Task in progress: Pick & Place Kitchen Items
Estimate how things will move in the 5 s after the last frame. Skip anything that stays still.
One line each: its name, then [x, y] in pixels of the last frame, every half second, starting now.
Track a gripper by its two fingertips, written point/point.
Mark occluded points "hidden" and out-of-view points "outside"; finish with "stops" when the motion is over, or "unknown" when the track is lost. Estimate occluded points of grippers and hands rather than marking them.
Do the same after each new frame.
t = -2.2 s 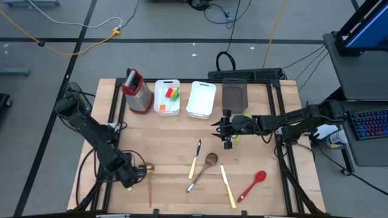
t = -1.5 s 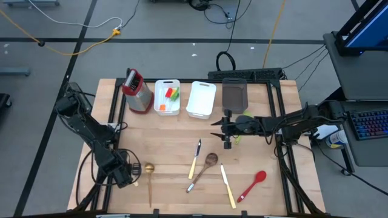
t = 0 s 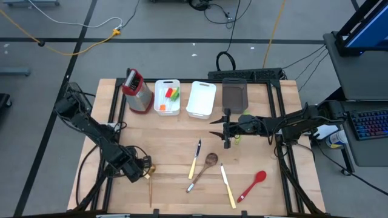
cream-handled table knife: [144, 162] [146, 162] [148, 156] [151, 144] [153, 140] [153, 141] [159, 136] [173, 123] [187, 110] [198, 104] [198, 109]
robot's left gripper: [137, 171]/[141, 170] [139, 168]/[144, 168] [140, 164]/[141, 164] [147, 148]/[147, 149] [148, 144]/[149, 144] [143, 149]/[150, 153] [151, 149]/[152, 150] [171, 129]/[172, 130] [184, 115]/[185, 116] [192, 114]/[193, 114] [189, 114]/[191, 115]

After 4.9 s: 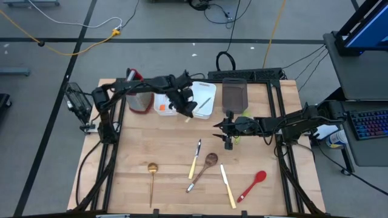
cream-handled table knife: [198, 110] [197, 106] [195, 103] [193, 99] [197, 98] [199, 101] stops
robot's left gripper: [190, 117]/[192, 117] [186, 109]/[189, 108] [187, 108]/[190, 108] [187, 106]/[190, 106] [192, 104]/[194, 105] [187, 104]/[191, 106] [193, 107]/[197, 109] [187, 121]/[191, 125] [186, 140]/[191, 145] [185, 149]/[190, 154] [189, 162]/[193, 168]

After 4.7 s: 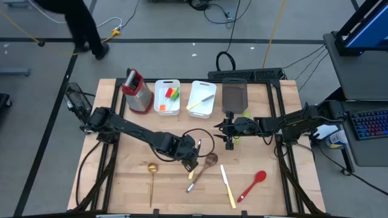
yellow-handled pointed knife: [195, 159] [195, 160] [196, 160] [195, 159] [191, 150] [186, 142] [182, 132] [186, 117] [193, 109] [196, 104] [195, 99]
robot's left gripper: [186, 153]/[191, 158] [191, 163]/[195, 169] [193, 163]/[196, 169] [185, 149]/[187, 156] [181, 148]/[181, 154] [183, 149]/[183, 150] [167, 135]/[168, 136] [178, 121]/[180, 122] [189, 117]/[190, 117] [190, 111]/[192, 110] [190, 107]/[192, 106]

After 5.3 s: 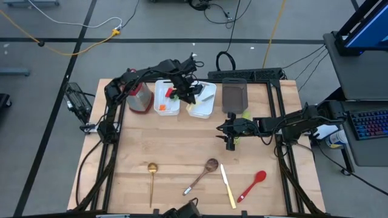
yellow-handled pointed knife: [196, 98] [202, 101] [207, 103] stops
cream-handled table knife: [228, 186] [228, 186] [228, 186] [228, 186] [228, 186] [227, 186] [226, 187] [225, 187] [224, 186] [222, 182] [220, 180]
robot's left gripper: [192, 105]/[194, 105] [192, 108]/[196, 107] [192, 104]/[196, 105] [191, 98]/[193, 101] [193, 88]/[195, 92] stops
robot's right gripper: [215, 135]/[216, 128] [215, 135]/[216, 128] [216, 139]/[216, 132] [219, 153]/[218, 146] [227, 161]/[229, 154] [230, 185]/[232, 180] [225, 191]/[227, 186] [223, 182]/[224, 177] [227, 180]/[229, 176] [228, 168]/[228, 168] [232, 158]/[232, 158]

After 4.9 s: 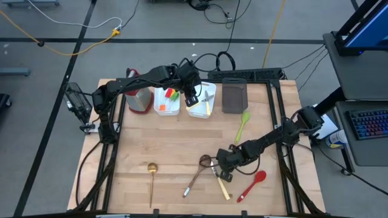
cream-handled table knife: [220, 180] [220, 180] [222, 179] [229, 173] [234, 167] [235, 165] [236, 162] [238, 162] [239, 162] [233, 152] [225, 143]
robot's left gripper: [194, 88]/[196, 92] [191, 90]/[193, 94] [191, 90]/[193, 94] [191, 90]/[193, 94] [191, 90]/[193, 94] [192, 89]/[194, 93] [194, 88]/[196, 92] [194, 88]/[196, 92] [194, 88]/[196, 93] [193, 91]/[194, 95] [183, 82]/[186, 87]
robot's right gripper: [232, 160]/[232, 159] [223, 170]/[224, 165] [216, 188]/[217, 184] [225, 178]/[226, 174] [232, 170]/[234, 166] [238, 165]/[241, 162] [238, 165]/[241, 162] [242, 159]/[244, 157] [244, 158]/[244, 157] [236, 154]/[237, 153] [226, 146]/[227, 145]

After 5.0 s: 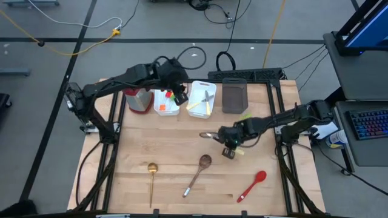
cream-handled table knife: [225, 143] [217, 131] [209, 118] [207, 111] [205, 110] [205, 106] stops
robot's left gripper: [183, 82]/[186, 87] [180, 81]/[182, 85] [177, 83]/[179, 87] [177, 83]/[179, 88] [177, 83]/[179, 88] [177, 83]/[179, 88] [177, 87]/[179, 91] [179, 91]/[180, 96] [181, 91]/[182, 96] [185, 104]/[186, 109] [181, 111]/[182, 116]
robot's right gripper: [226, 146]/[227, 145] [213, 137]/[213, 136] [209, 119]/[210, 118] [206, 113]/[207, 113] [203, 108]/[204, 110] [202, 107]/[204, 108] [211, 109]/[211, 108] [230, 123]/[229, 119] [238, 135]/[237, 132] [236, 136]/[234, 131] [235, 141]/[233, 135]

